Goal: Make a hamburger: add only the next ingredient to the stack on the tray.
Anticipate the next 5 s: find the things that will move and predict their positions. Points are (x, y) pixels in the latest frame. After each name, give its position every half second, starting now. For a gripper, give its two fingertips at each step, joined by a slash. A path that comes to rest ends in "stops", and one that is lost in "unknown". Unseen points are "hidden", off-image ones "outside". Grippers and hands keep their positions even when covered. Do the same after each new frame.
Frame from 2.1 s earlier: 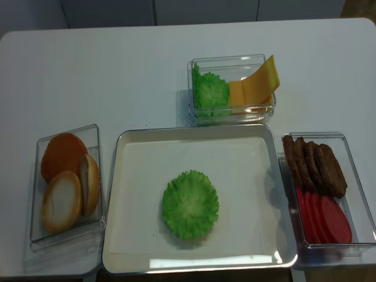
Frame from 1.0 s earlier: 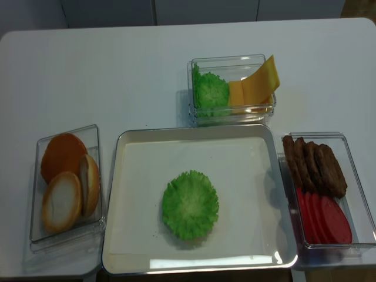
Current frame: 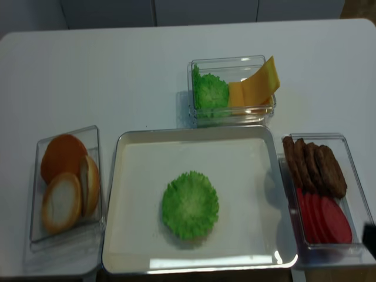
red tomato slice: (305, 215) (305, 215) (305, 215) (305, 215) (305, 215) (305, 215) (305, 215) (303, 213) (304, 207) (316, 178) (284, 167)
black robot gripper: outside outside (320, 204)/(347, 199) (304, 204)/(326, 199) (299, 204)/(314, 201) (298, 205)/(310, 202) (296, 207)/(307, 204) (298, 204)/(305, 202) (302, 195)/(309, 194) (317, 163)/(324, 162) (286, 152)/(293, 151)

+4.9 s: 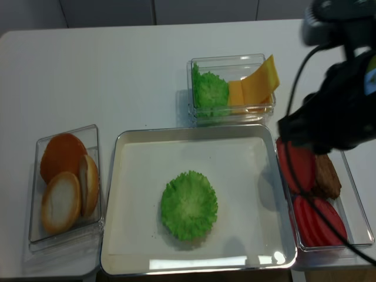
red tomato slice: (297, 164) (219, 185) (204, 178) (203, 180) (199, 184) (194, 190) (189, 204) stops
black robot gripper: (300, 147)/(307, 146) (217, 180)/(224, 177) (199, 179)/(206, 175) (197, 181)/(204, 177) (193, 191)/(200, 187) (188, 206)/(195, 197) (182, 216)/(191, 205) (190, 211)/(200, 200) (262, 167)/(277, 160) (325, 187)/(339, 181) (368, 259)/(373, 254)

